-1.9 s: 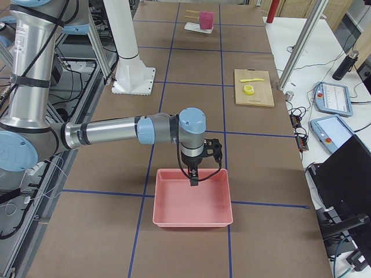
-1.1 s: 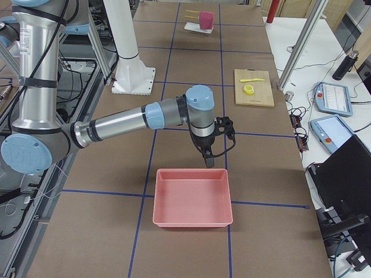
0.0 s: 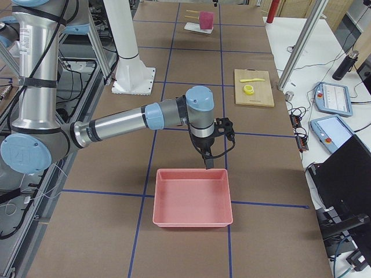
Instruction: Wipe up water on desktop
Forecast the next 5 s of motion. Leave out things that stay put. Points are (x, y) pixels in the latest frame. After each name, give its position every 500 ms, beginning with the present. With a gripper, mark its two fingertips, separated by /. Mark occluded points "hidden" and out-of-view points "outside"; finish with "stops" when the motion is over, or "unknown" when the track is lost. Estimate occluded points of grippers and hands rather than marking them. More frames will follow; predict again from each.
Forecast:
pink and grey cloth: (206, 20) (206, 20) (206, 20) (207, 19) (208, 18) (211, 19) (217, 22) (223, 26) (224, 33) (221, 43) (218, 52)
robot's left gripper: (217, 4)/(216, 8) (210, 11)/(208, 14) (209, 13)/(208, 15) (209, 14)/(209, 14) (209, 13)/(209, 13) (215, 9)/(215, 9) (223, 7)/(223, 7) (227, 13)/(227, 13) (228, 28)/(229, 28) (225, 38)/(225, 38) (221, 43)/(221, 43)
robot's right gripper: (203, 150)/(208, 168) (203, 150)/(208, 168) (203, 150)/(208, 168) (203, 150)/(208, 168) (203, 149)/(209, 167) (206, 141)/(213, 157) (212, 123)/(222, 137) (214, 101)/(224, 113) (214, 82)/(223, 92) (205, 69)/(214, 76) (198, 64)/(207, 69)

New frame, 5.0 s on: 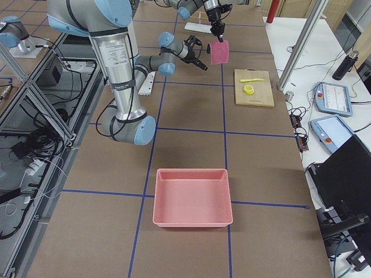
pink and grey cloth: (219, 52) (213, 54) (208, 56) (206, 56) (206, 56) (205, 56) (206, 56) (207, 56) (209, 63) (212, 69) (215, 76)
robot's left gripper: (221, 43)/(221, 43) (214, 45)/(215, 45) (208, 47)/(209, 47) (207, 47)/(207, 47) (207, 46)/(207, 46) (207, 46)/(207, 46) (207, 46)/(207, 46) (206, 47)/(208, 46) (209, 42)/(213, 41) (217, 31)/(218, 34) (226, 7)/(223, 12)
robot's right gripper: (198, 64)/(207, 70) (197, 64)/(205, 69) (197, 63)/(205, 69) (197, 63)/(205, 68) (200, 65)/(204, 68) (201, 66)/(203, 67) (202, 67)/(203, 67) (204, 65)/(204, 66) (208, 65)/(208, 66) (213, 72)/(213, 72) (214, 82)/(215, 82)

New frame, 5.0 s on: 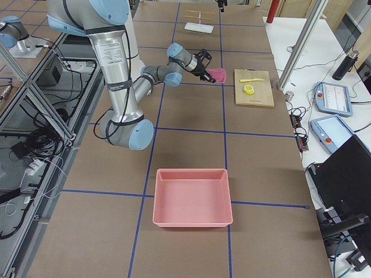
pink and grey cloth: (215, 75) (210, 87) (204, 98) (190, 107) (177, 115) (176, 119) (181, 116) (188, 111) (192, 103) (190, 91) (187, 96)
robot's left gripper: (226, 8)/(223, 14) outside outside outside stops
robot's right gripper: (214, 82)/(215, 82) (213, 94)/(213, 94) (205, 102)/(205, 102) (192, 111)/(192, 111) (176, 117)/(176, 117) (178, 122)/(178, 122) (186, 126)/(186, 126) (191, 117)/(191, 116) (192, 102)/(192, 102) (187, 89)/(188, 89) (185, 99)/(186, 100)

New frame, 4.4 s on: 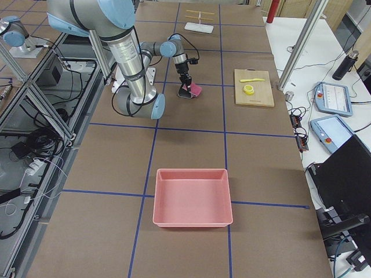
pink and grey cloth: (190, 90) (188, 95) (185, 107) (182, 124) (184, 112) (187, 98) (189, 85) (187, 94) (185, 107) (185, 107) (189, 92)
robot's right gripper: (188, 90)/(188, 90) (186, 97)/(186, 97) (183, 115)/(184, 115) (182, 126)/(182, 126) (183, 109)/(183, 109) (188, 92)/(188, 92) (188, 86)/(188, 87) (183, 103)/(184, 103) (182, 121)/(182, 121) (184, 110)/(185, 110) (188, 92)/(188, 92)

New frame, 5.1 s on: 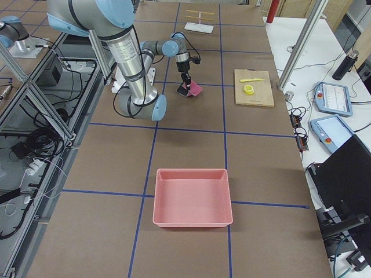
pink and grey cloth: (190, 89) (193, 77) (205, 81) (211, 94) (197, 131) (183, 167) (176, 182) (172, 190) (169, 196) stops
robot's right gripper: (189, 88)/(189, 88) (191, 77)/(191, 78) (201, 79)/(201, 80) (214, 99)/(214, 99) (207, 134)/(207, 134) (178, 171)/(178, 171) (167, 182)/(168, 188) (190, 165)/(194, 182) (219, 165)/(223, 184) (221, 184)/(226, 205) (217, 184)/(222, 205)

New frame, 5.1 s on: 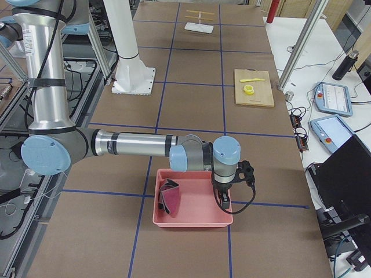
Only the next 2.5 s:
robot's right gripper: (216, 185)/(221, 206) (213, 187)/(218, 208) (215, 185)/(222, 205) (212, 183)/(217, 203) (204, 179)/(208, 199) (203, 179)/(206, 200)

